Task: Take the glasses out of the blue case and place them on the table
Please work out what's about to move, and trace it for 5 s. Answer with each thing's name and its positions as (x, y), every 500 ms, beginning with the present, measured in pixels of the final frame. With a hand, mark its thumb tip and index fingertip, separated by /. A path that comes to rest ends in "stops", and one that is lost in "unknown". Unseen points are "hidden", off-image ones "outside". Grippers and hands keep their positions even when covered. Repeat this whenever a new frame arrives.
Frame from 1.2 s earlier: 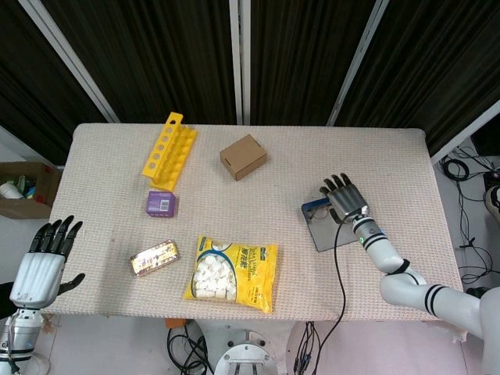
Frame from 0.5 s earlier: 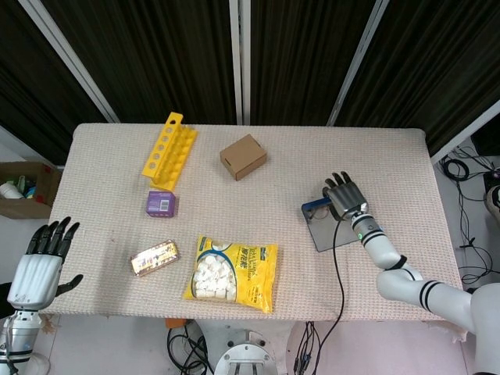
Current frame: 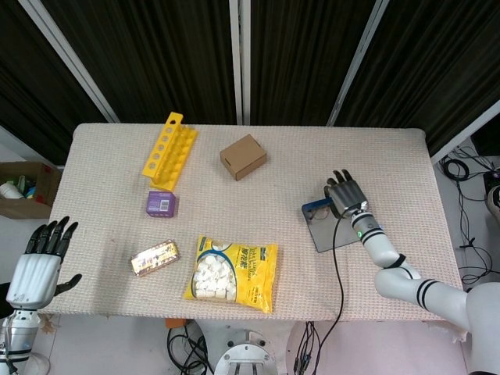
wire-frame glasses: (330, 209) (322, 206) (313, 205) (313, 217) (316, 225) (316, 225) (316, 225) (312, 226) (278, 224) (258, 222) (256, 222)
blue glasses case: (333, 221) (324, 217) (315, 211) (311, 206) stops
left robot hand: (80, 276)/(77, 223) (80, 277)/(76, 223) (79, 277)/(75, 224) (78, 278)/(74, 225) (79, 278)/(75, 225) (80, 277)/(76, 224) (78, 278)/(73, 225) (77, 278)/(72, 226) (74, 281)/(68, 228) (73, 282)/(66, 229) (73, 278)/(68, 225)
right robot hand: (330, 203)/(326, 189) (322, 199)/(318, 185) (314, 194)/(311, 180) (312, 192)/(308, 172) (313, 201)/(307, 170) (322, 226)/(317, 212) (318, 226)/(315, 217) (313, 226)/(311, 218) (278, 224)/(276, 216) (263, 219)/(253, 196) (328, 208)/(319, 172)

